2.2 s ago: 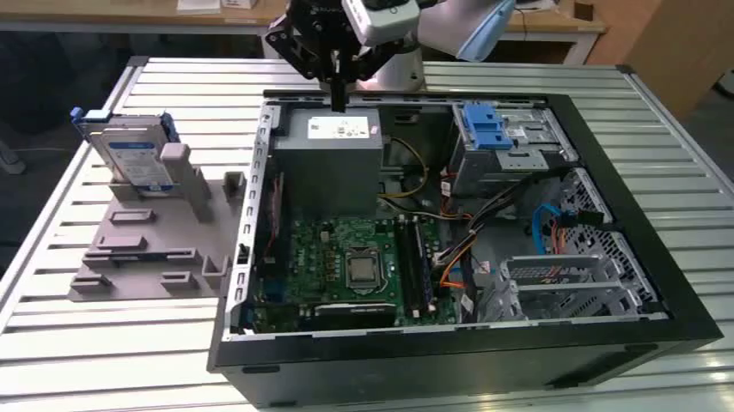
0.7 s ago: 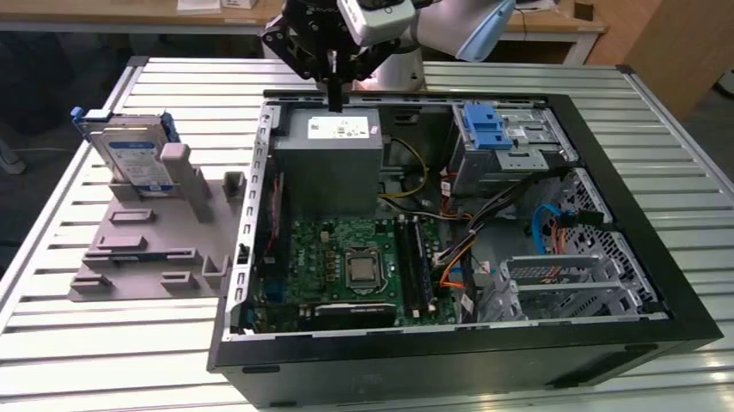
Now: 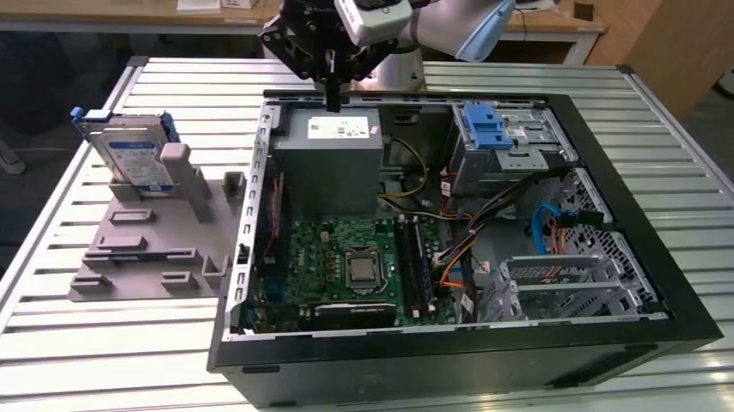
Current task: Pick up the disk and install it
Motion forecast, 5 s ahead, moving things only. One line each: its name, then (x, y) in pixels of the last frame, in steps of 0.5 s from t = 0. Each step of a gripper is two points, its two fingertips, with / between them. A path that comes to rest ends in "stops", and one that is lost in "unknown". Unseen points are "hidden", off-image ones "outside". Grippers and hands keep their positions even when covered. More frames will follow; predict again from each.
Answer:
gripper: (338, 110)/(337, 110) (336, 111)/(335, 111) (334, 111)/(334, 111) (333, 111)/(332, 111) (330, 111)/(330, 111) (328, 111)/(327, 111) (326, 111)/(326, 111) (325, 111)/(324, 111) (323, 111)/(323, 111) stops

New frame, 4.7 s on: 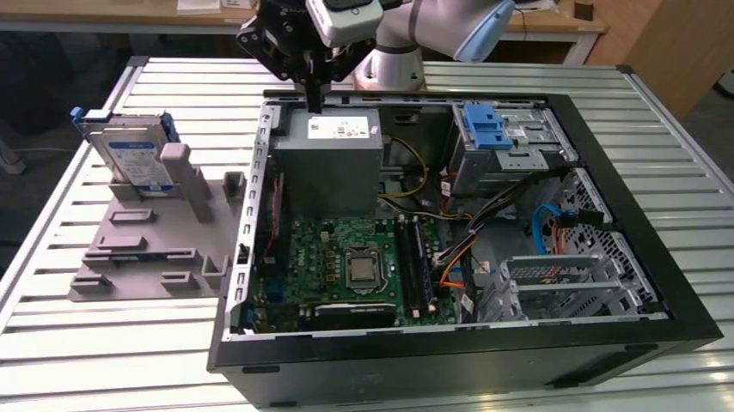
gripper: (320, 112)/(320, 112) (317, 112)/(317, 112) (314, 112)/(314, 112) (310, 112)/(309, 112) (304, 112)/(304, 112) (299, 112)/(299, 112) (295, 112)/(294, 112) (290, 113)/(289, 113) (285, 113)/(284, 113) (280, 113)/(279, 113) (275, 113)/(275, 113)

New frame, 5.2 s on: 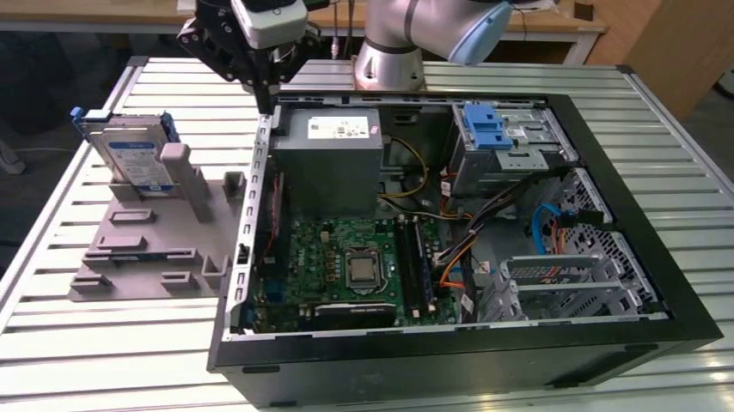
gripper: (273, 113)/(273, 113) (269, 113)/(268, 113) (265, 114)/(264, 114) (260, 114)/(259, 114) (255, 114)/(255, 114) (251, 114)/(251, 114) (248, 114)/(247, 114) (244, 114)/(244, 114) (241, 115)/(240, 115) (236, 115)/(236, 115) (231, 115)/(231, 115)

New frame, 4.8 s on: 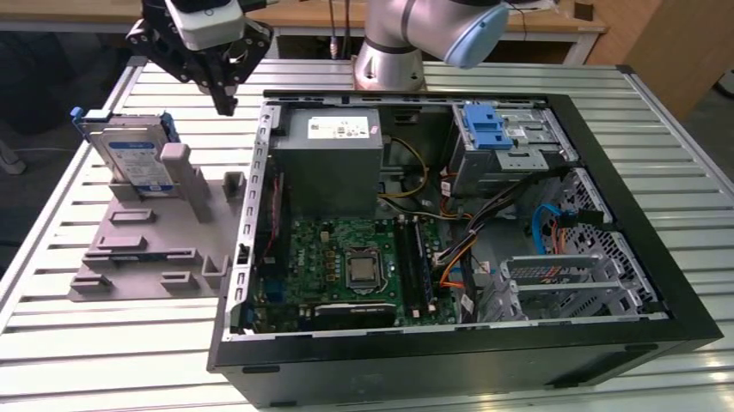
gripper: (233, 115)/(233, 115) (228, 115)/(228, 115) (222, 115)/(222, 115) (213, 116)/(212, 116) (203, 116)/(203, 116) (196, 116)/(195, 116) (189, 116)/(189, 116) (182, 117)/(182, 117) (176, 117)/(175, 117) (170, 117)/(169, 117) (162, 117)/(162, 117)

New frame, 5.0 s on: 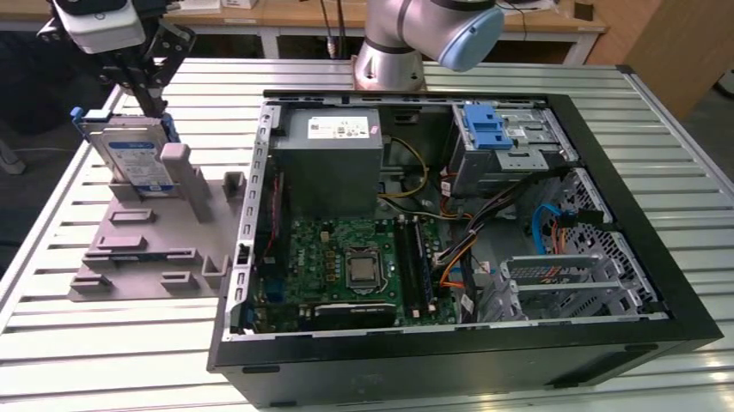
gripper: (162, 117)/(162, 117) (152, 117)/(152, 117) (147, 114)/(147, 114) (145, 112)/(145, 112) (143, 110)/(143, 110) (137, 108)/(136, 108) (129, 108)/(129, 108) (123, 107)/(123, 107) (116, 106)/(115, 106) (112, 103)/(112, 103) (108, 98)/(107, 98)

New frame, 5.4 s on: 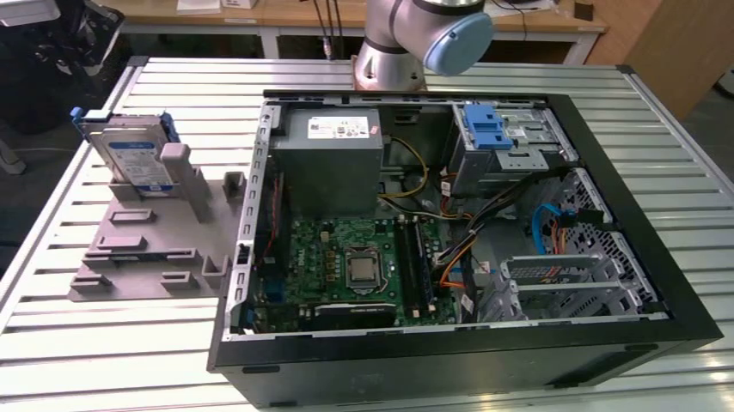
gripper: (102, 96)/(101, 96) (93, 96)/(93, 96) (88, 97)/(88, 97) stops

